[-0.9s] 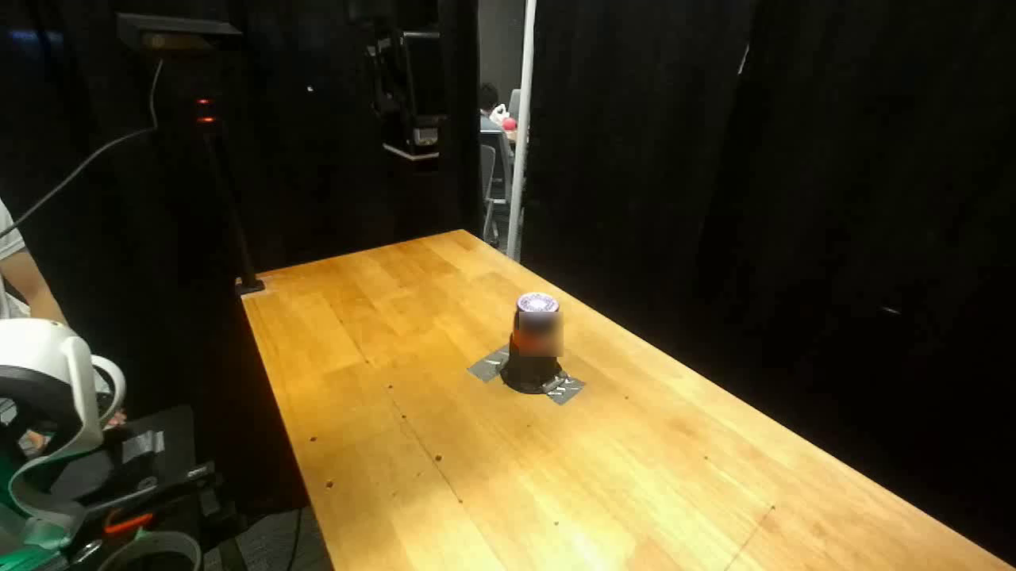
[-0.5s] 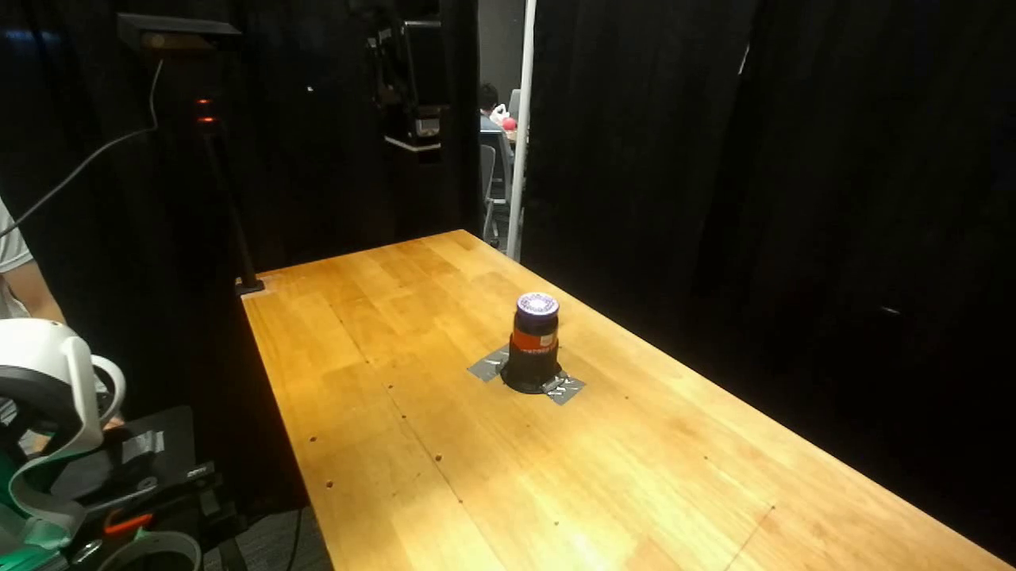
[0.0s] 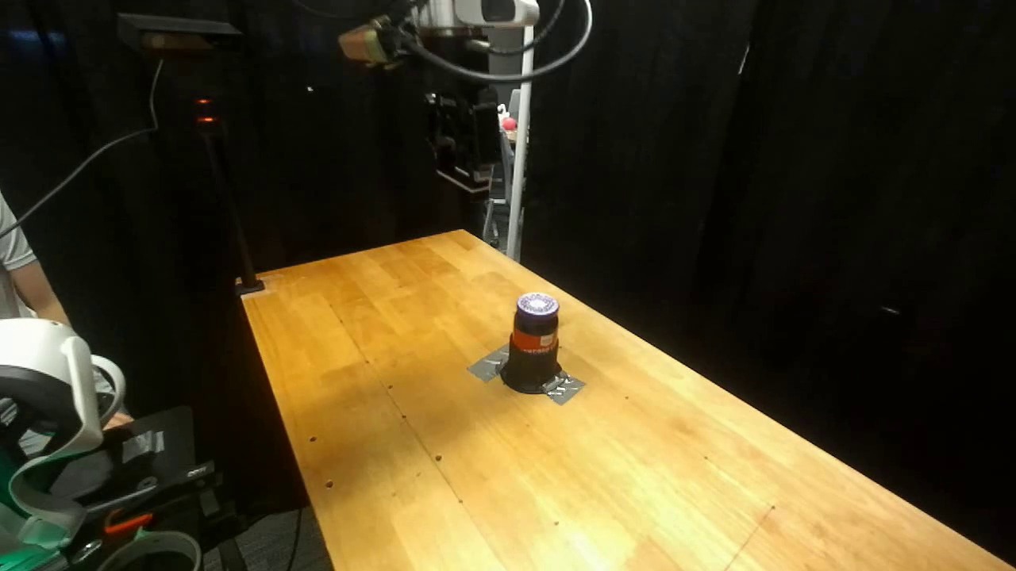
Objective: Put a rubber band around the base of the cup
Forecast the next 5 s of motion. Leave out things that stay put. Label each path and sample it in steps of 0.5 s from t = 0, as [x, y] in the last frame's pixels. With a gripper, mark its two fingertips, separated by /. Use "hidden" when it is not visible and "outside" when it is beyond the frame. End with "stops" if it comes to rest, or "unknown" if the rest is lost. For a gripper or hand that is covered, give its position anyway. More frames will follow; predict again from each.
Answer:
thin pale rubber band: [462, 181] [507, 234] [553, 286] [562, 311] [545, 317] [534, 310] [525, 317] stops
gripper: [481, 199]/[451, 181] [544, 265]/[514, 244] [571, 301]/[543, 279] [576, 322]/[548, 299] [557, 330]/[533, 306] [541, 332]/[517, 306] [530, 338]/[505, 310] [522, 345]/[503, 323] [499, 341]/[494, 335] [503, 334]/[500, 330] [508, 331]/[505, 328]

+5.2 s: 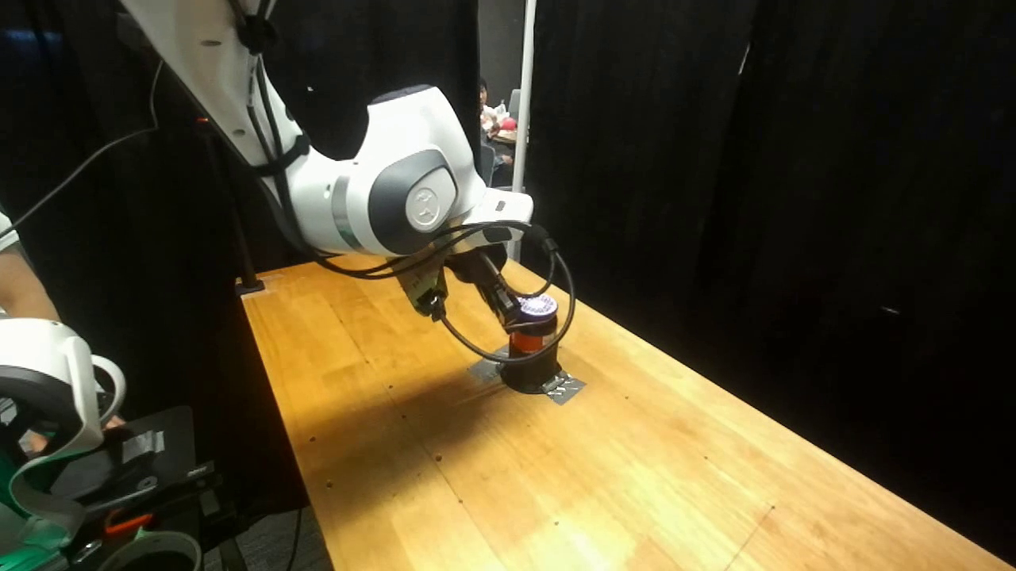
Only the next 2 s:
gripper: [510, 328]/[508, 325] [515, 321]/[513, 318] [496, 320]/[493, 317] [491, 313]/[489, 309] [484, 309]/[482, 305]

